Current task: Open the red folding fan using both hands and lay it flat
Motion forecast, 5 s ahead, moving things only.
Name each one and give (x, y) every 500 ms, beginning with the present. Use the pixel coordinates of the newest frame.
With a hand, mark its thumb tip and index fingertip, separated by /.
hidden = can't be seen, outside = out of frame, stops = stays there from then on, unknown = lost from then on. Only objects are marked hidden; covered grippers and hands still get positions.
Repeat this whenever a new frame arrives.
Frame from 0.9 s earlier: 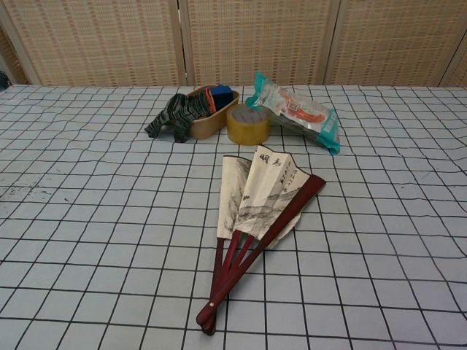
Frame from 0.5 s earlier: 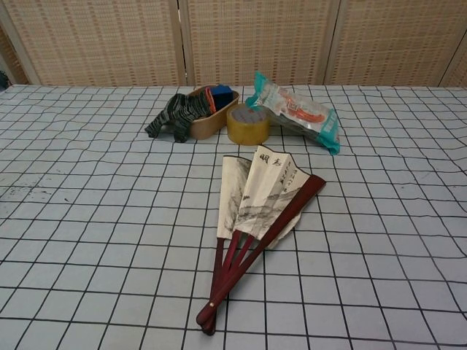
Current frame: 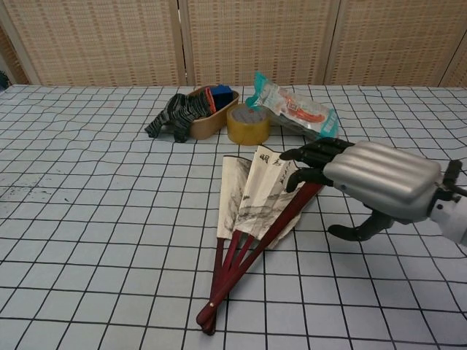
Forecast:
red folding fan: (257, 220) (257, 221) (256, 222) (251, 218) (221, 179) (102, 146) (84, 130) (74, 127) (93, 125) (110, 112) (133, 102)
left robot hand: outside outside outside outside outside (23, 202)/(31, 182) (60, 184)/(67, 170) (97, 165)/(85, 157) (99, 152)/(76, 146) (90, 149)/(62, 143) (71, 140)/(50, 122)
right robot hand: (329, 230)/(289, 190) (293, 230)/(269, 205) (281, 232)/(274, 218) (275, 216)/(271, 204) (250, 165)/(250, 154) (176, 124)/(183, 114) (153, 110)/(163, 99) (135, 108)/(145, 96) (135, 105)/(146, 90) (163, 83)/(174, 65) (208, 69)/(217, 53)

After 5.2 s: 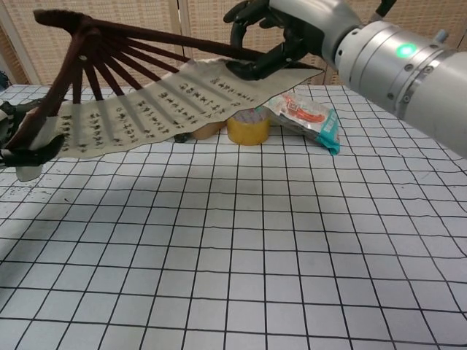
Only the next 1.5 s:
red folding fan: (142, 98) (174, 114) (184, 147) (210, 192)
left robot hand: (62, 136)/(45, 112) (50, 154)/(49, 129) (42, 185)/(45, 149) (32, 217)/(47, 175)
right robot hand: (227, 65)/(236, 50) (267, 85)/(276, 69) (295, 126)/(303, 114) (341, 201)/(306, 153)

